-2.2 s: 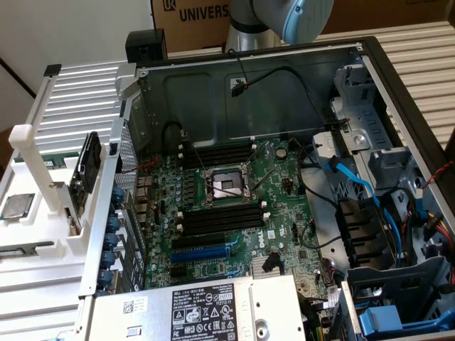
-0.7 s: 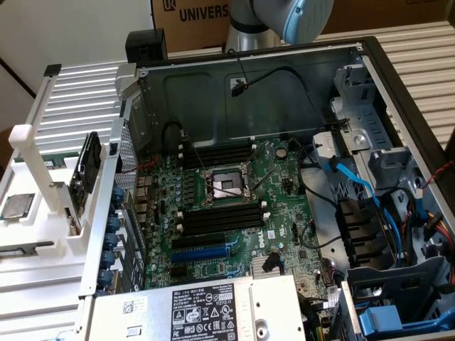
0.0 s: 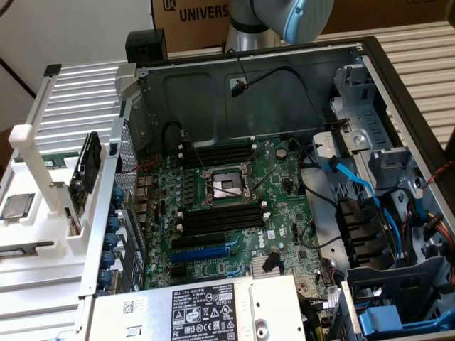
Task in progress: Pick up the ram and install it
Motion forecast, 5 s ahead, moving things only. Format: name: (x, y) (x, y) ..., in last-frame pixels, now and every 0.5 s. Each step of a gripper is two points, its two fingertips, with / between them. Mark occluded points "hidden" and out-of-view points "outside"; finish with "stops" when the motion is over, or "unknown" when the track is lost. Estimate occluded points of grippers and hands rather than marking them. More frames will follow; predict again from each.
black two-finger gripper: outside outside outside (0, 229)/(3, 215) (4, 234)/(8, 219) (9, 239)/(13, 224) (13, 244)/(18, 229) (17, 249)/(22, 234) (21, 252)/(25, 238) (22, 253)/(26, 239) (24, 254)/(28, 240)

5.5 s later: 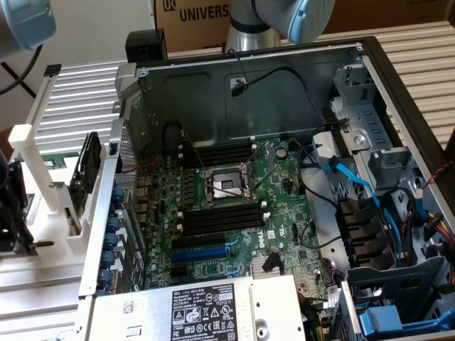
green RAM stick: (16, 250) (16, 250) (16, 250) (16, 250) (16, 250) (14, 247) (12, 243) (6, 235) (1, 228) (0, 218) (0, 209)
black two-finger gripper: (26, 256)/(29, 242) (26, 256)/(30, 243) (27, 256)/(30, 243) (28, 254)/(30, 247) (28, 253)/(29, 248) (26, 250)/(27, 246) (22, 245)/(23, 242) (16, 238)/(17, 234) (9, 230)/(11, 226) (3, 220)/(4, 216) (0, 211)/(0, 207)

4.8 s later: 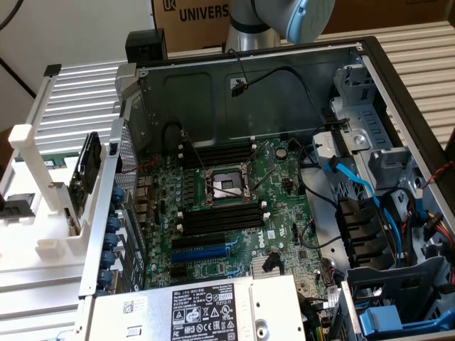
green RAM stick: (0, 212) (0, 206) (0, 201) (0, 186) (0, 170) (0, 150) (0, 135) (12, 126) (27, 121) (45, 117) (56, 113)
black two-finger gripper: (0, 213)/(0, 210) (0, 208)/(0, 204) (0, 202)/(0, 199) (0, 188)/(0, 184) (0, 171)/(0, 168) (0, 152)/(0, 148) (7, 136)/(9, 133) (21, 128)/(22, 124) (37, 122)/(38, 119) (54, 119)/(55, 115) (66, 115)/(67, 111)

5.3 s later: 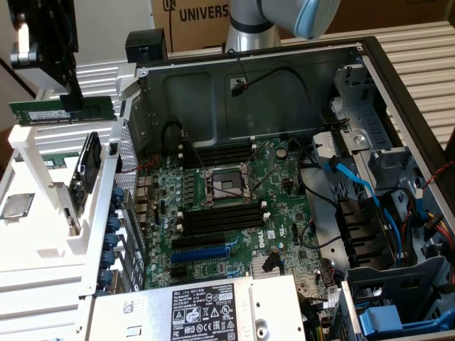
green RAM stick: (63, 111) (80, 109) (97, 108) (114, 106) (132, 104) (148, 102) (163, 100) (177, 98) (184, 102) (191, 107) (198, 111)
black two-finger gripper: (73, 112)/(75, 109) (90, 110)/(92, 107) (108, 108)/(109, 105) (125, 106)/(126, 103) (143, 105)/(144, 101) (159, 103)/(160, 99) (174, 101)/(174, 97) (189, 99)/(189, 95) (196, 103)/(196, 99) (204, 107)/(204, 104) (211, 111)/(211, 108)

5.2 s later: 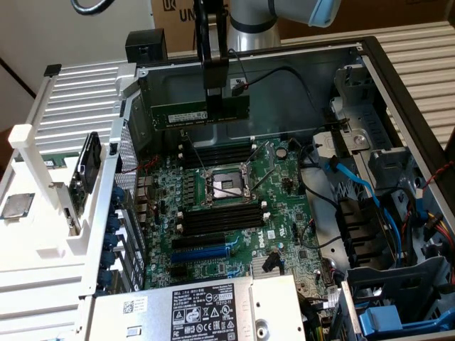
green RAM stick: (201, 113) (204, 114) (206, 116) (209, 116) (211, 119) (212, 123) (213, 128) (214, 132) (214, 135) (214, 137) (215, 139)
black two-finger gripper: (214, 113)/(214, 109) (216, 114)/(216, 111) (219, 116)/(219, 112) (222, 116)/(222, 112) (223, 119)/(223, 115) (225, 123)/(225, 120) (226, 128)/(226, 124) (226, 131)/(226, 128) (226, 134)/(226, 131) (227, 137)/(227, 134) (227, 139)/(227, 136)

